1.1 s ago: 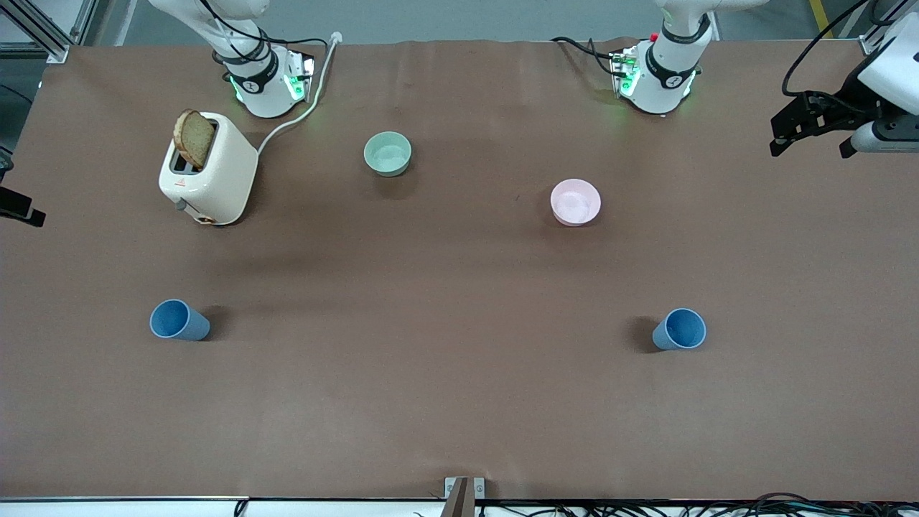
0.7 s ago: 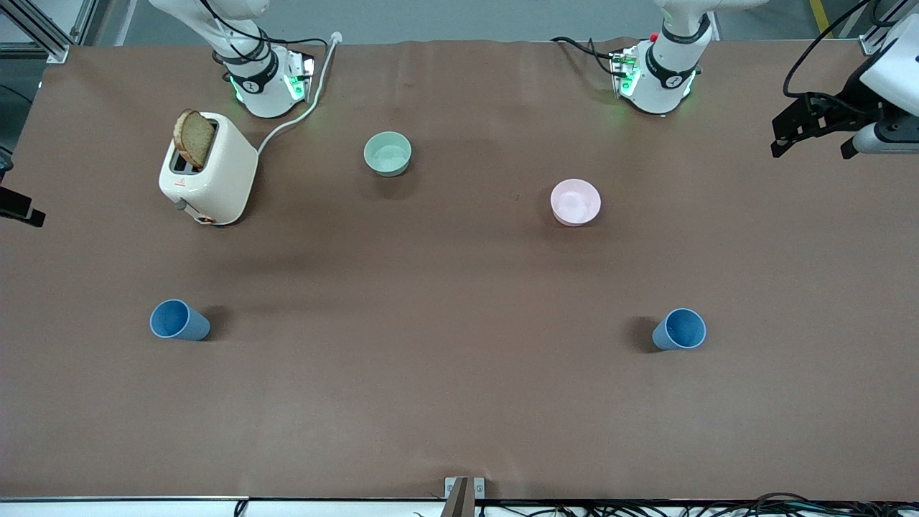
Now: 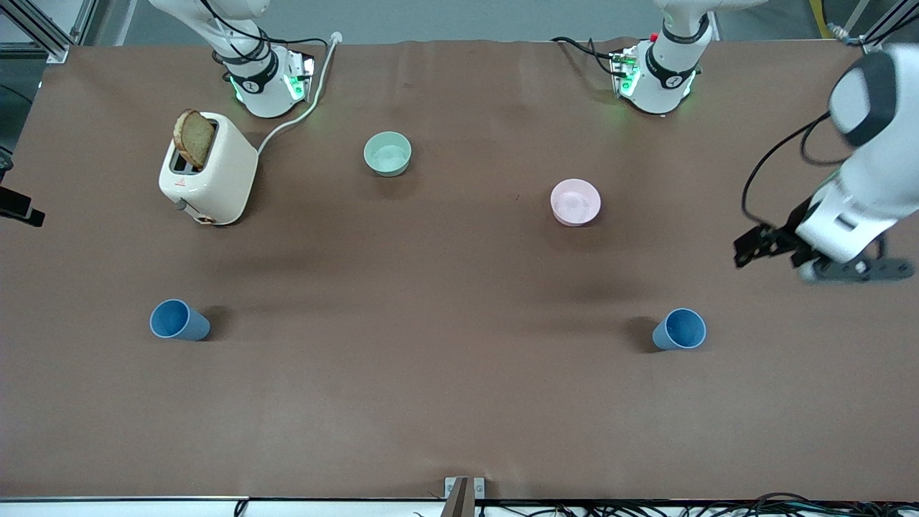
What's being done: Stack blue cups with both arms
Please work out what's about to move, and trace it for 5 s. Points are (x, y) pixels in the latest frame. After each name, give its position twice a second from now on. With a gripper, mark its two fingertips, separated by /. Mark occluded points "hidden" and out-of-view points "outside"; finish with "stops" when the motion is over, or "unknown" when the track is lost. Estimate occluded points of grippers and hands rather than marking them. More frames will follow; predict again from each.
blue cup: (178, 320) (178, 320) (178, 320) (178, 320) (181, 320) (195, 317) (250, 307) (374, 275) (464, 235) (470, 242) (470, 244)
blue cup: (679, 330) (679, 330) (679, 330) (578, 305) (490, 275) (462, 268) stops
robot's left gripper: (740, 264)/(791, 263) (695, 320)/(735, 319) (686, 330)/(699, 330) (609, 315)/(611, 315) (488, 265)/(490, 265) (475, 268)/(479, 267) (514, 288)/(550, 277) (698, 257)/(759, 248) (769, 193)/(838, 192) (793, 157)/(857, 156) (782, 158)/(845, 159)
robot's right gripper: outside/(42, 221) (61, 283)/(110, 285) (124, 314)/(166, 313) (138, 318)/(175, 315) (159, 322)/(165, 322) (164, 320)/(165, 320) (221, 312)/(223, 312) (363, 271)/(365, 271) (445, 233)/(446, 233) (450, 243)/(452, 243) (450, 244)/(452, 244)

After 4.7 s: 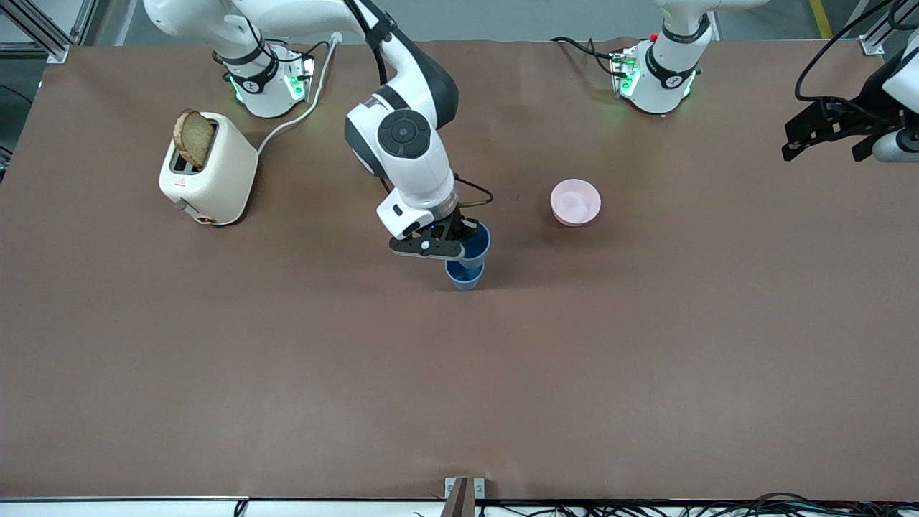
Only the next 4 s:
blue cup: (471, 244) (470, 244) (471, 247) (471, 251) (461, 264) stops
robot's left gripper: (788, 155)/(852, 155) (780, 160)/(843, 160) (775, 164)/(839, 165) stops
robot's right gripper: (451, 243)/(452, 244) (450, 244)/(451, 245) (451, 245)/(452, 245) (453, 247)/(454, 247) (449, 250)/(457, 251) (418, 268)/(434, 271) (252, 269)/(297, 285) (80, 224)/(133, 235) (6, 199)/(63, 201)

